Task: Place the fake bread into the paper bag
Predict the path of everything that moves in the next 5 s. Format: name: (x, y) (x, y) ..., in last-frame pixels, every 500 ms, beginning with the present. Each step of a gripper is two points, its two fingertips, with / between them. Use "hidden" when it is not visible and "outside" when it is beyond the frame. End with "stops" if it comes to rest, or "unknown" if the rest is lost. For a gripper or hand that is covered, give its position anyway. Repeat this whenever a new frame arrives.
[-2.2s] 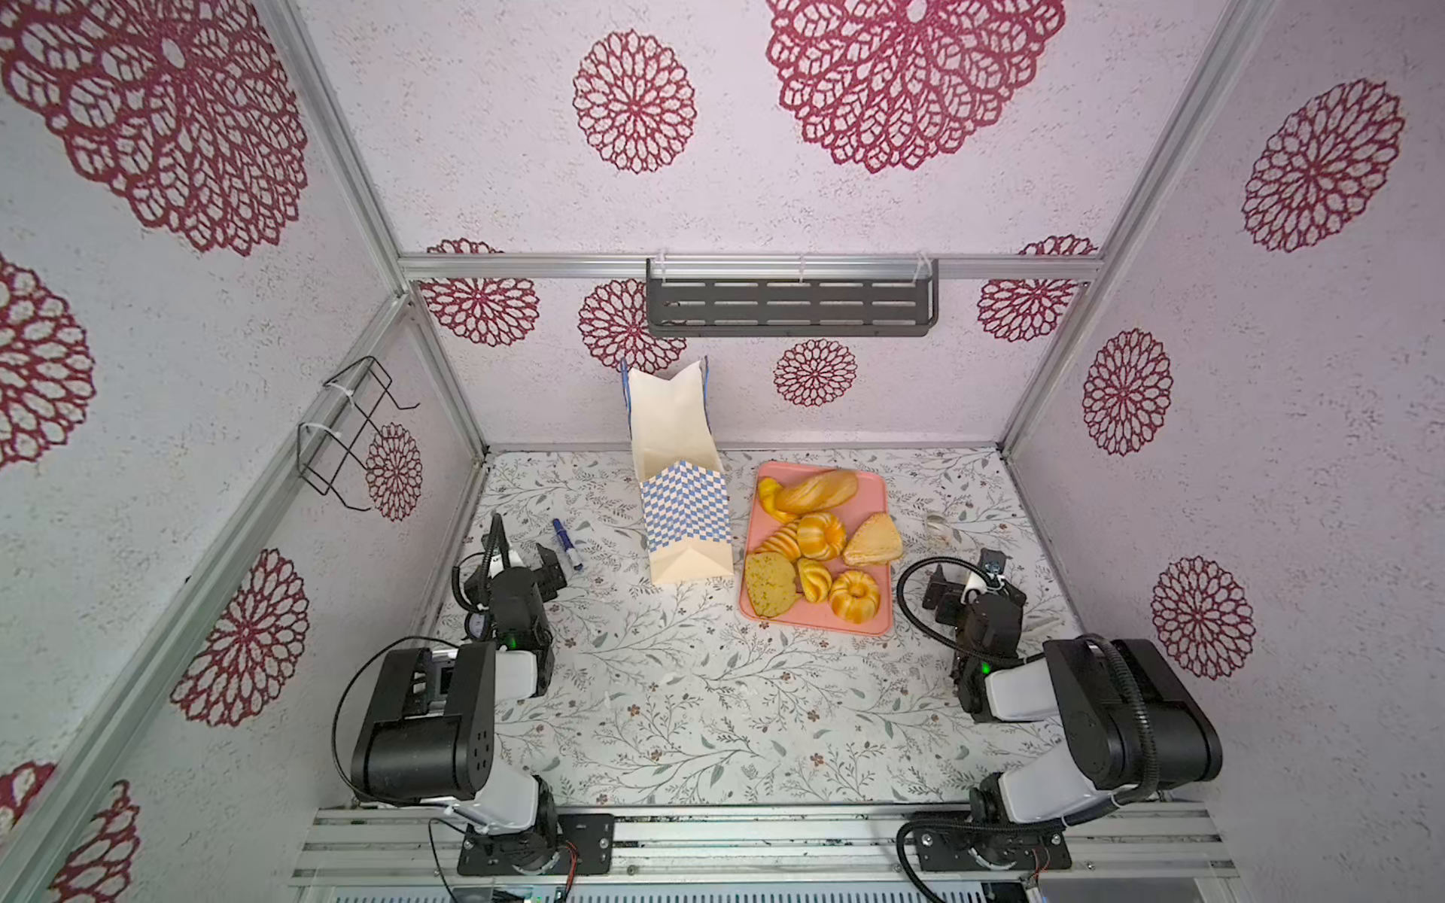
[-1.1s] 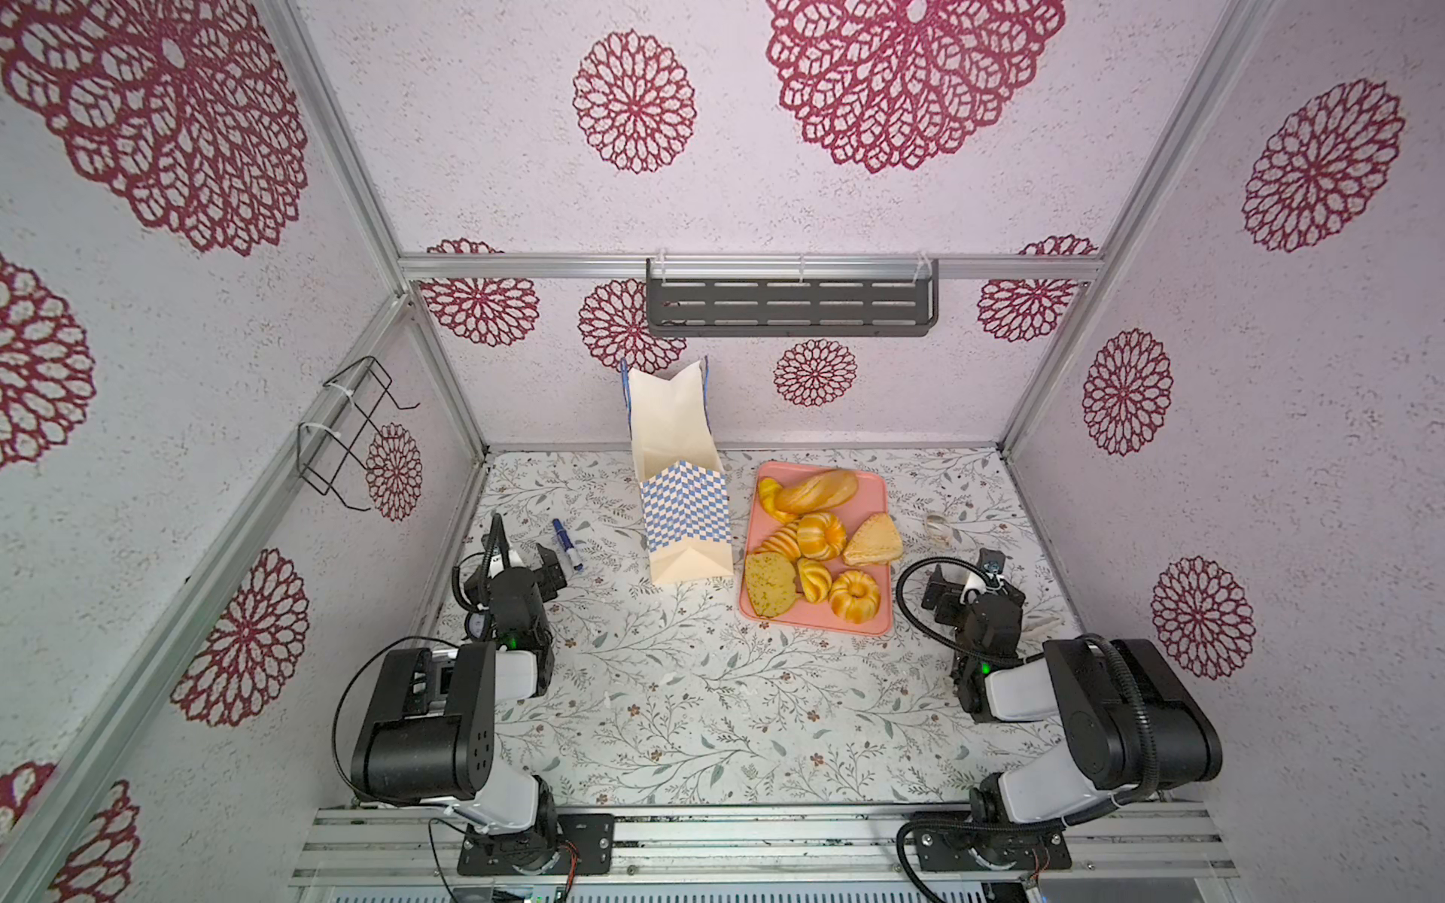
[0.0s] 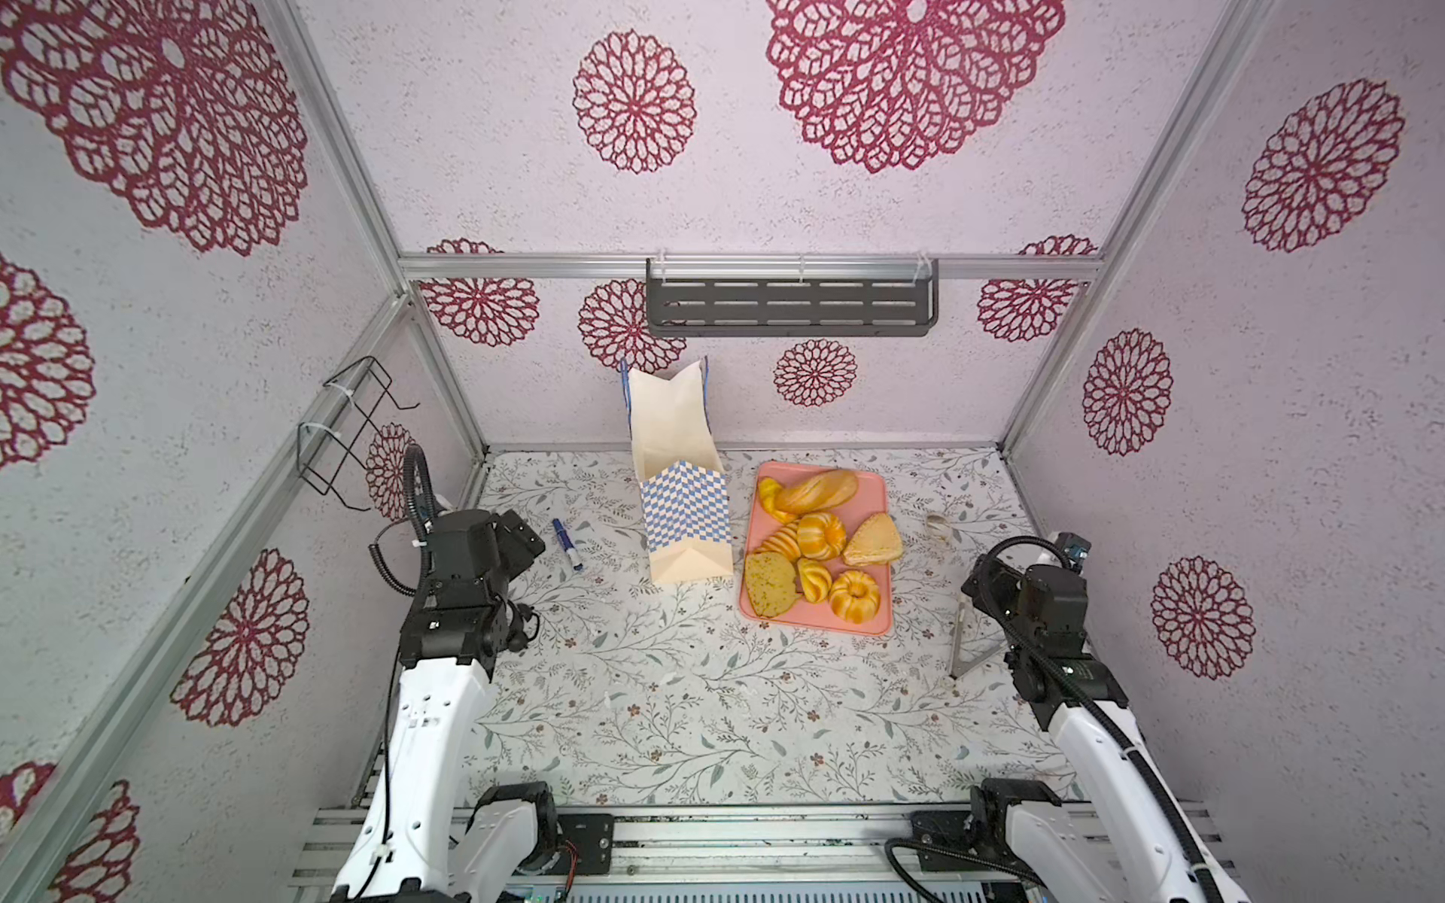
blue checkered paper bag: (680, 479) (680, 479) (680, 479) (680, 479) (680, 479) (647, 517) (628, 553) (662, 558) (665, 576) (653, 585) (650, 587)
robot's left gripper: (466, 561)/(517, 520) (513, 550)/(569, 512) (563, 484)/(620, 460) (601, 455)/(642, 444) (628, 456)/(633, 455) (611, 471)/(613, 470) (581, 536)/(583, 535) (620, 533)/(621, 532) (613, 564)/(614, 563) (585, 586)/(610, 568) (545, 569)/(597, 539)
robot's right gripper: (980, 559)/(1028, 586) (945, 566)/(979, 585) (878, 548)/(915, 560) (839, 564)/(878, 571) (842, 570)/(882, 577) (855, 559)/(898, 567) (885, 544)/(933, 556) (903, 544)/(950, 559) (905, 548)/(952, 562) (908, 550)/(955, 565) (921, 556)/(974, 575)

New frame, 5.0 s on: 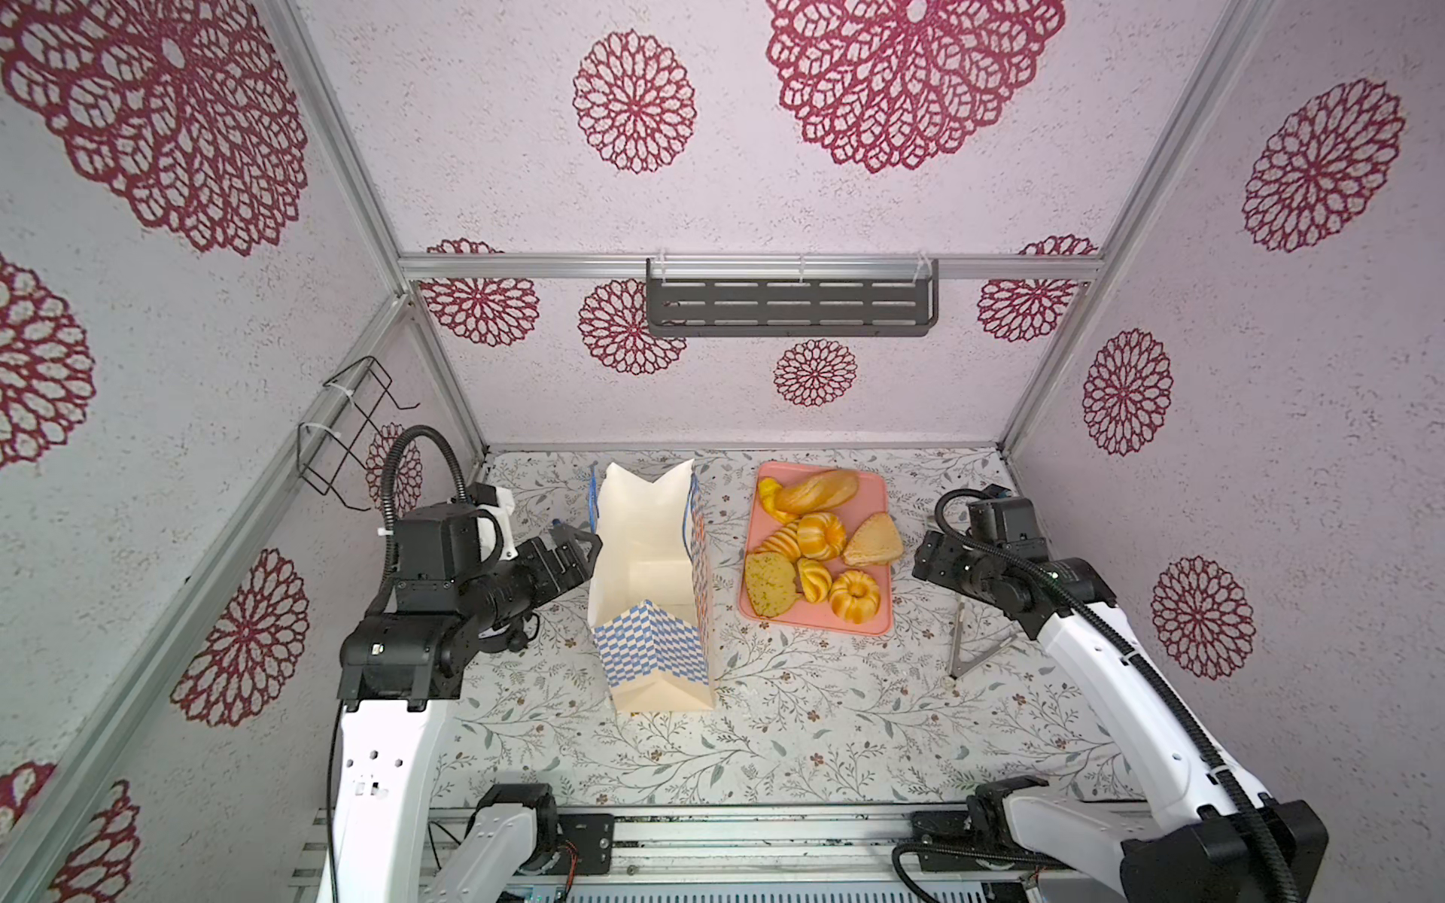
white-tipped tongs: (973, 610) (973, 610) (973, 610) (973, 610) (973, 610) (973, 610) (973, 608) (973, 604) (963, 576) (934, 502) (853, 467)
robot's left gripper: (548, 572)/(599, 542) (489, 548)/(553, 517) (603, 545)/(672, 540) (748, 524)/(818, 533) (774, 540)/(841, 544) (779, 544)/(845, 547) (779, 552)/(844, 555) (779, 550)/(844, 553) (770, 541)/(832, 540) (775, 523)/(833, 518) (768, 493)/(817, 482)
robot's right gripper: (919, 554)/(972, 573) (969, 608)/(1012, 639) (956, 627)/(995, 659) (951, 637)/(986, 664) (953, 636)/(978, 654) (950, 627)/(983, 650) (949, 622)/(987, 644) (956, 616)/(979, 628) (987, 619)/(1000, 627) (922, 532)/(934, 537) (838, 496)/(842, 498)

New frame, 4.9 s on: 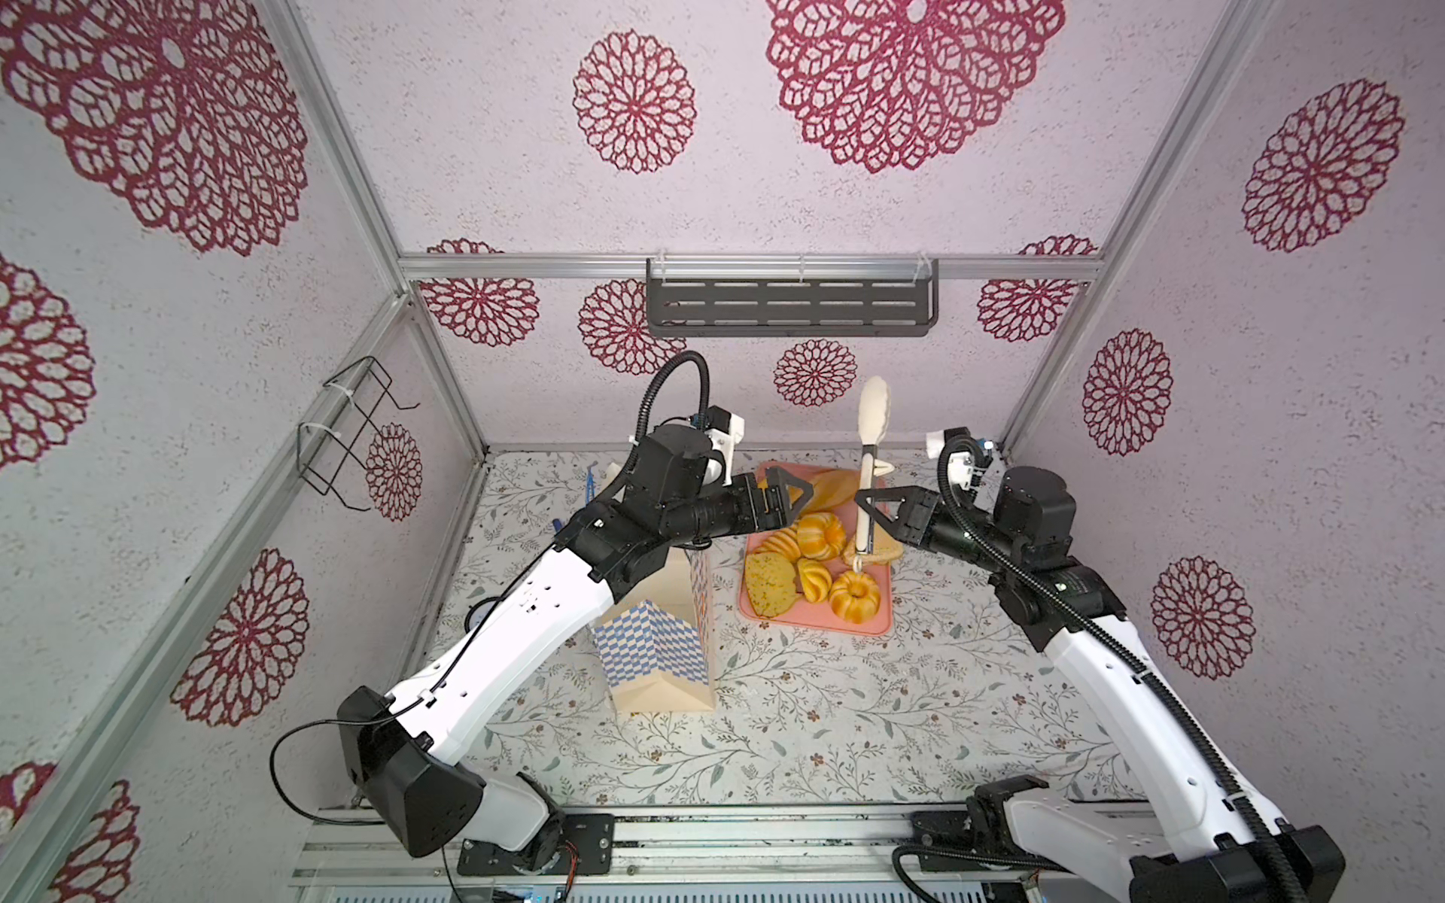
white-tipped tongs: (871, 467) (825, 465) (817, 461) (811, 457) (794, 453) (784, 448) (788, 450) stops
robot's left gripper: (760, 502)/(812, 491) (802, 474)/(841, 466) (829, 464)/(837, 461) (825, 455)/(831, 452) (804, 446)/(810, 443) (795, 440)/(801, 436) (796, 440)/(802, 436) (793, 440)/(804, 433) (805, 441)/(811, 437) stops
robot's right gripper: (856, 496)/(861, 499) (815, 497)/(816, 499) (811, 494)/(810, 498) (801, 475)/(798, 477) (782, 470)/(779, 472) (784, 475)/(781, 476) (782, 481)/(781, 482) (799, 474)/(798, 475) (799, 484)/(797, 485) (812, 479)/(815, 485) (836, 471)/(833, 483)

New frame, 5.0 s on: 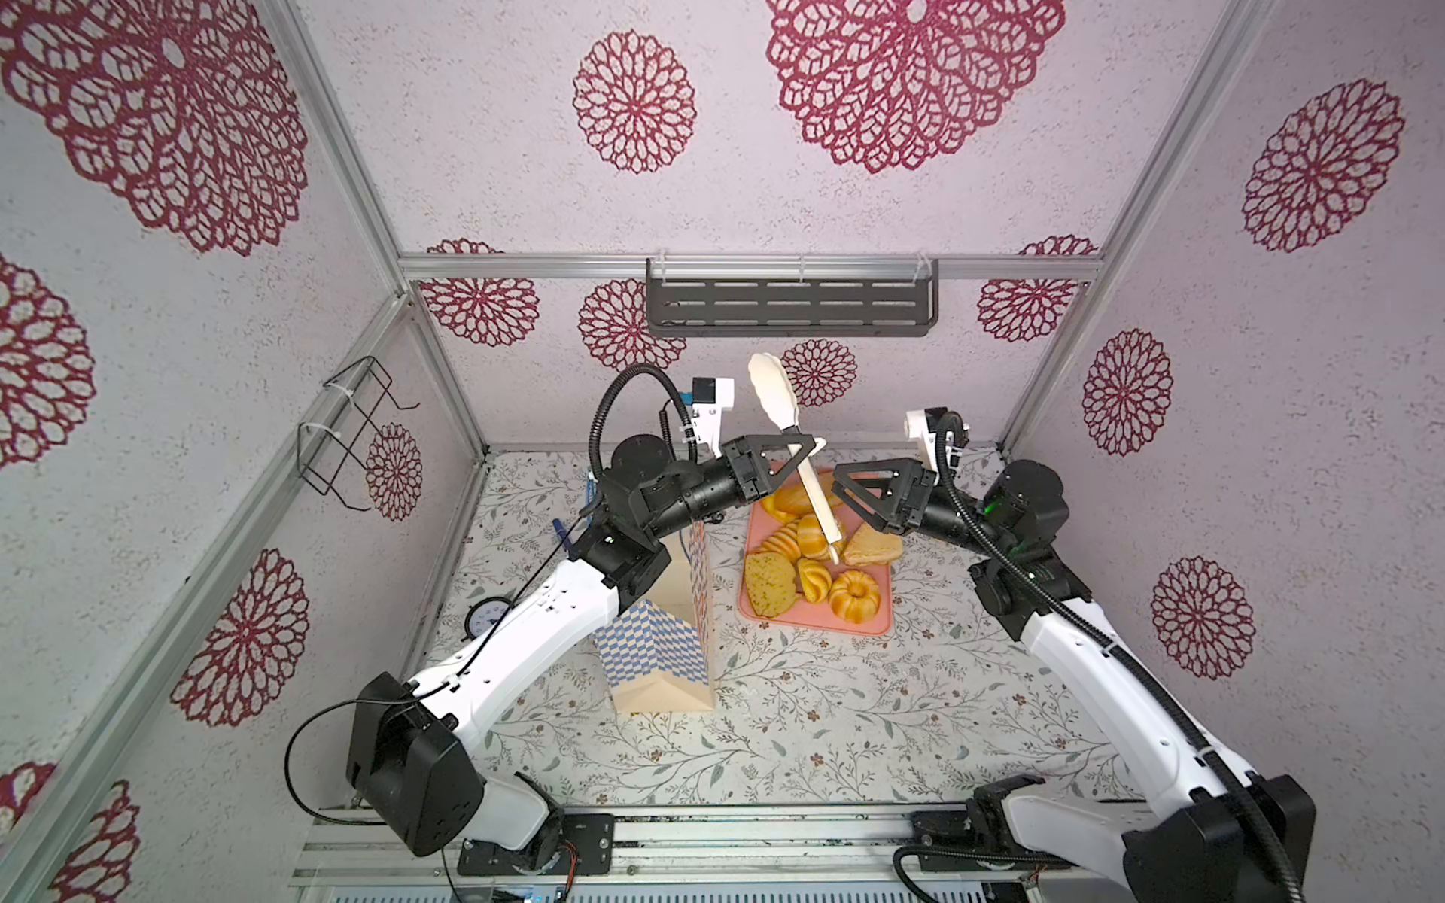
white-tipped tongs: (799, 454) (797, 454) (795, 454) (799, 456) (824, 461) (851, 501) (859, 540) (861, 554) (850, 576) (841, 567) (831, 556)
robot's left gripper: (805, 442)/(809, 439) (804, 442)/(808, 439) (803, 440)/(807, 437) (790, 444)/(810, 426) (734, 472)/(767, 446) (647, 454)/(701, 435) (532, 520)/(603, 495) (516, 541)/(581, 509) (514, 553)/(566, 513) (531, 553)/(576, 515) (556, 590)/(611, 560)
robot's right gripper: (835, 470)/(833, 484) (792, 488)/(796, 495) (776, 486)/(780, 491) (777, 494)/(780, 497) (809, 479)/(819, 482) (851, 541)/(875, 541) (869, 584)/(898, 583) (877, 589)/(906, 588) (861, 625)/(888, 624) (845, 608)/(872, 607) (833, 592)/(859, 592)

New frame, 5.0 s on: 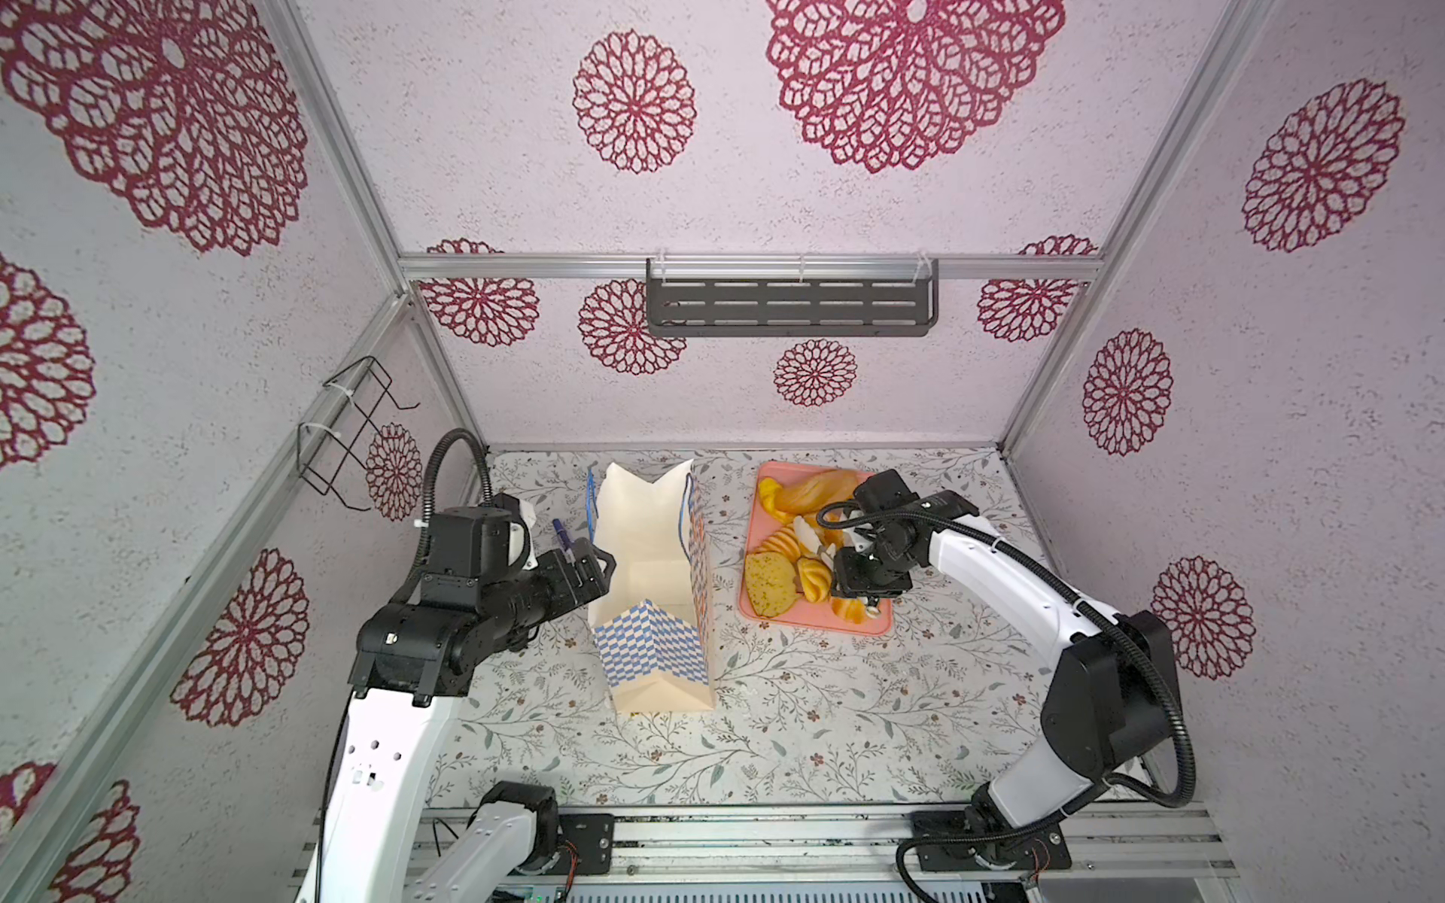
white-tipped tongs: (831, 555) (839, 552) (839, 549) (838, 549) (840, 549) (838, 551) (838, 546) (840, 546) (840, 546) (840, 546) (846, 525)
round golden bread roll: (822, 533) (824, 531) (823, 531) (822, 531) (822, 531) (822, 530) (822, 529) (822, 531) (822, 531) (820, 532) (822, 501)

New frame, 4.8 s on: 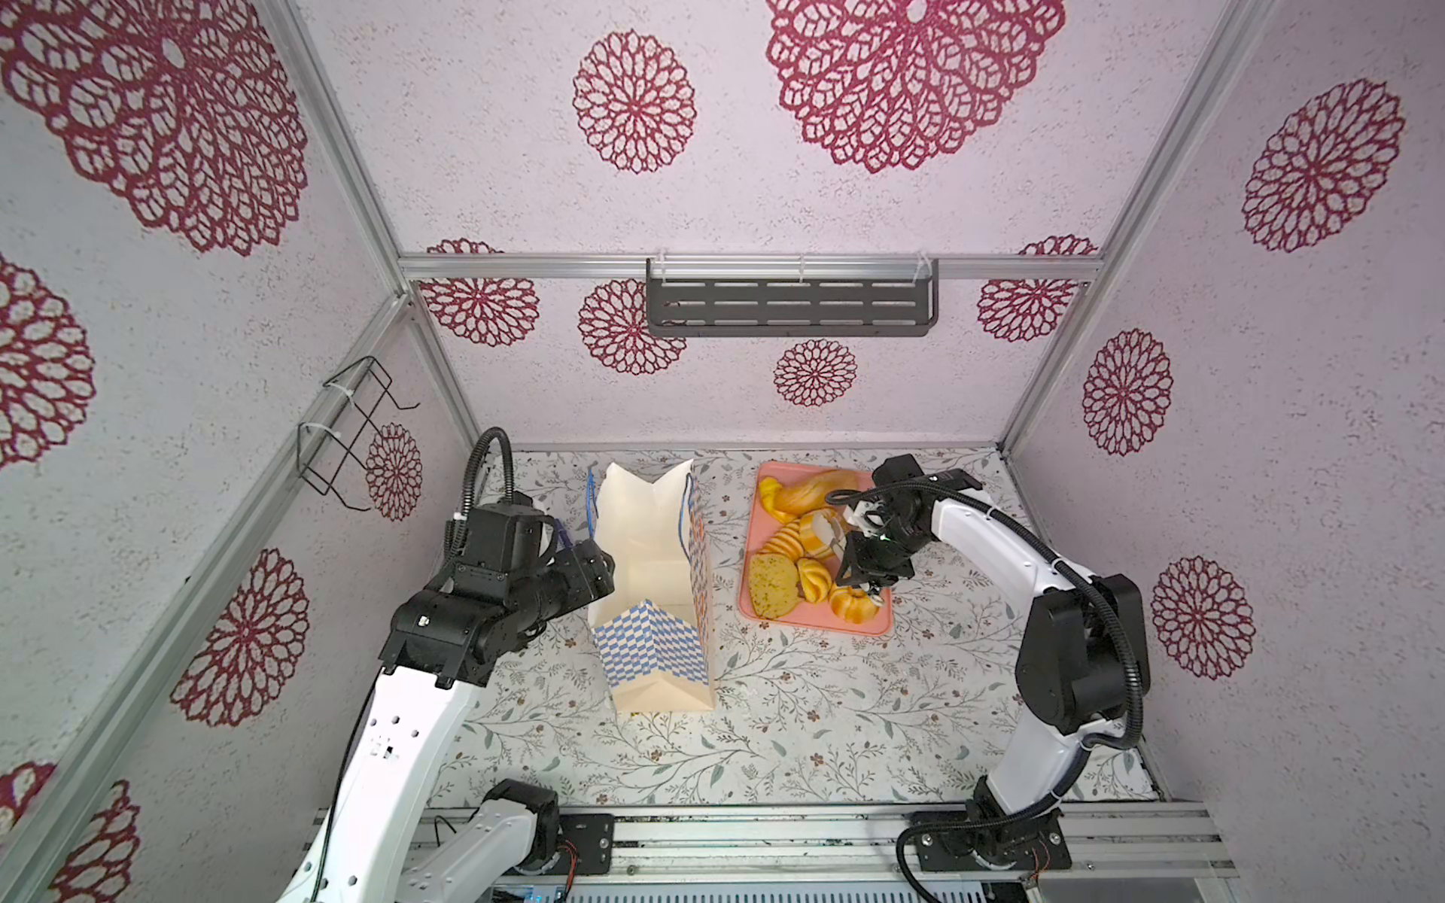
white-tipped tongs: (840, 546) (854, 500) (775, 438) (700, 466) (708, 508) (722, 541) (722, 553) (736, 530) (802, 502) (856, 536) (849, 571)
round golden bread roll: (820, 533) (826, 465) (724, 370) (636, 404) (644, 452) (662, 493) (654, 543) (643, 593) stops
robot's left gripper: (564, 585)/(613, 563) (570, 581)/(608, 563) (576, 577)/(601, 566) (589, 582)/(599, 577) (592, 576)/(595, 575) (609, 552)/(611, 551) stops
robot's right gripper: (839, 582)/(852, 584) (846, 545)/(858, 547) (766, 474)/(776, 473) (682, 514)/(691, 512) (703, 569)/(713, 568) (717, 577)/(728, 575) (721, 594)/(738, 591) (721, 581)/(737, 578) (827, 510)/(843, 510) (850, 587)/(867, 591) (846, 630)/(866, 636)

